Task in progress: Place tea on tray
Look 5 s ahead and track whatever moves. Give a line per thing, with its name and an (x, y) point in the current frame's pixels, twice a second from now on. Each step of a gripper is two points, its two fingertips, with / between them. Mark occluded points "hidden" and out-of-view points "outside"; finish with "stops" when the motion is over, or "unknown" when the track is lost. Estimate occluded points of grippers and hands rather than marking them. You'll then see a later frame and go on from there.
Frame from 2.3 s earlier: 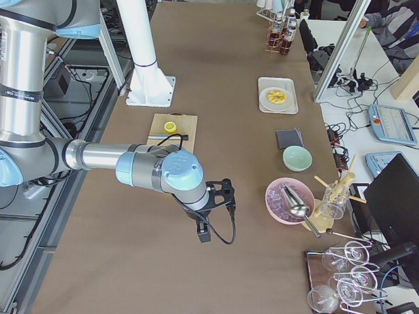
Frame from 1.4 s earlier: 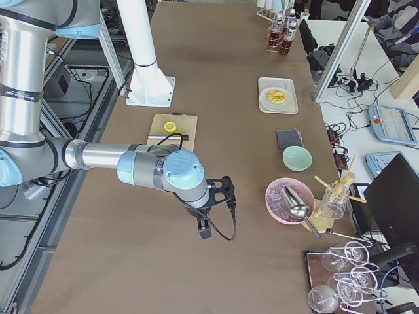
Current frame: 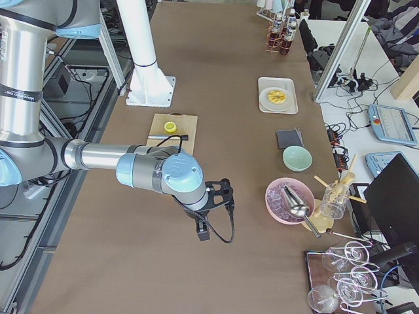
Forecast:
tea bottle with white cap: (275, 31) (275, 31) (275, 31) (275, 31) (275, 31) (275, 31) (275, 31) (275, 31) (275, 31) (275, 31) (274, 22)
robot's left gripper: outside outside outside outside outside (271, 8)/(270, 14) (276, 11)/(275, 17) (280, 13)/(279, 19) (280, 15)/(279, 19) (280, 16)/(279, 19) (283, 8)/(282, 10)

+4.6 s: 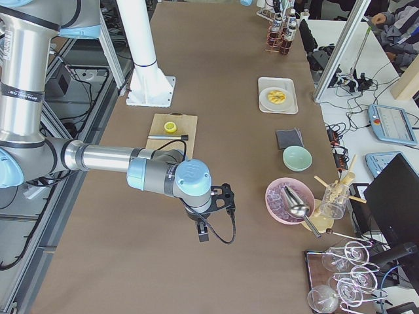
tea bottle with white cap: (275, 31) (274, 19) (272, 10) (261, 21) (247, 41) (232, 64) (227, 71) (223, 76) (220, 79) stops
robot's left gripper: (280, 16)/(279, 18) (284, 5)/(283, 7) outside (266, 0)/(265, 2) (251, 31)/(250, 33) (233, 49)/(232, 53) (226, 61)/(224, 64) (223, 63)/(222, 67) (221, 65)/(220, 68) (221, 63)/(219, 68) (225, 52)/(222, 59)
robot's right gripper: (200, 210)/(204, 235) (200, 210)/(204, 235) (199, 210)/(204, 235) (200, 210)/(204, 235) (200, 208)/(204, 233) (200, 207)/(204, 232) (200, 206)/(204, 231) (200, 206)/(204, 231) (200, 207)/(204, 231) (200, 203)/(205, 228) (215, 171)/(219, 193)

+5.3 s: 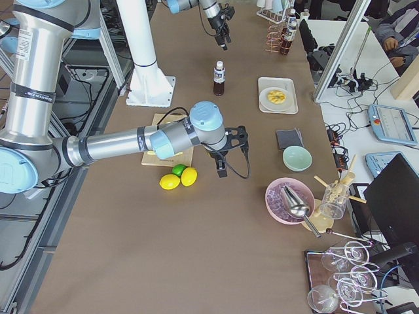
tea bottle with white cap: (219, 79) (219, 79) (219, 79) (219, 79) (219, 79) (219, 79) (221, 76) (232, 75) (250, 74) (269, 74) (278, 73)
robot's left gripper: (229, 44)/(226, 51) (234, 30)/(229, 38) (239, 23)/(234, 31) (242, 22)/(237, 30) (244, 15)/(239, 22) (243, 12)/(238, 19) (243, 13)/(238, 20) (244, 13)/(239, 20) (245, 12)/(241, 19) stops
robot's right gripper: (222, 152)/(225, 173) (226, 111)/(227, 129) (221, 83)/(221, 97) (211, 60)/(210, 71) (216, 56)/(215, 65) (221, 60)/(221, 68) (223, 63)/(222, 67) (235, 55)/(235, 59) (266, 48)/(266, 52) (282, 56)/(282, 59) (283, 58)/(283, 62)

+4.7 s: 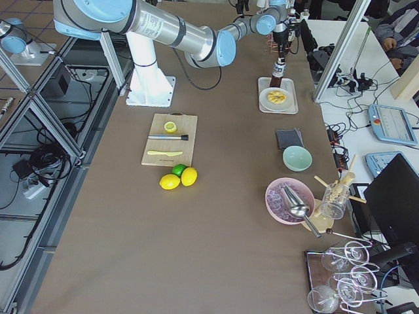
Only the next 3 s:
robot's left gripper: (247, 12)/(243, 20) (247, 12)/(243, 19) (246, 4)/(242, 10) outside/(238, 4) (240, 0)/(237, 5) outside outside
robot's right gripper: (283, 59)/(283, 62) (283, 54)/(283, 60) (282, 46)/(282, 56) (270, 77)/(272, 90) (260, 131)/(267, 148) (262, 185)/(272, 208) (255, 210)/(266, 235)

